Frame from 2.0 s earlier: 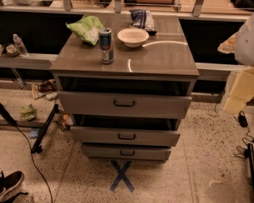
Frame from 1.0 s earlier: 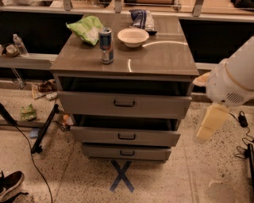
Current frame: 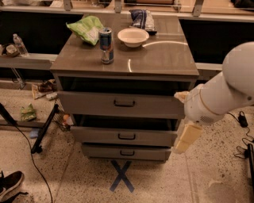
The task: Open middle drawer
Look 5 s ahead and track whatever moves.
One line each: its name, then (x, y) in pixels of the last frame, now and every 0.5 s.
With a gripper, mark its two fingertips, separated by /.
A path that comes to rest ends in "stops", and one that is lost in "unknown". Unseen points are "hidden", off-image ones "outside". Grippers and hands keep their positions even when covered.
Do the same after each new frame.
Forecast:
robot gripper with yellow fingers: (175, 95)/(177, 152) (167, 106)/(168, 158) (158, 115)/(161, 163) (154, 115)/(157, 162) (150, 119)/(154, 164) (147, 126)/(152, 168) (147, 130)/(152, 170) (144, 128)/(150, 165) (142, 125)/(148, 160) (142, 127)/(147, 153) (142, 130)/(145, 145)

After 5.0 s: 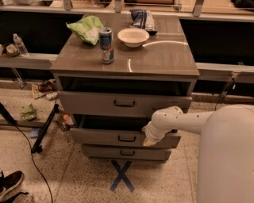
gray drawer with black handle: (125, 132) (125, 135) (125, 137) (125, 139) (125, 140) (125, 140) (125, 140) (125, 141) (124, 144) stops
robot gripper with yellow fingers: (142, 130)/(145, 145) (144, 139)/(146, 145) (145, 141)/(147, 147) (146, 144)/(147, 151) (145, 135)/(149, 163) (146, 134)/(150, 164) (144, 144)/(147, 159) (146, 147)/(147, 153) (148, 148)/(149, 151) (147, 146)/(149, 149) (146, 145)/(147, 148)

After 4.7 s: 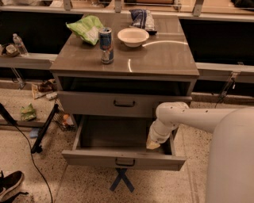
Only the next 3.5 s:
gray drawer with black handle: (124, 144) (124, 144) (124, 144) (124, 144) (124, 146) (123, 149) (123, 151) (123, 151)
robot gripper with yellow fingers: (147, 145)/(149, 148) (145, 145)/(147, 148) (142, 146)/(144, 149) (140, 149)/(142, 153) (139, 153)/(141, 158) (140, 158)/(141, 162) (140, 162)/(142, 167) (146, 163)/(148, 167)

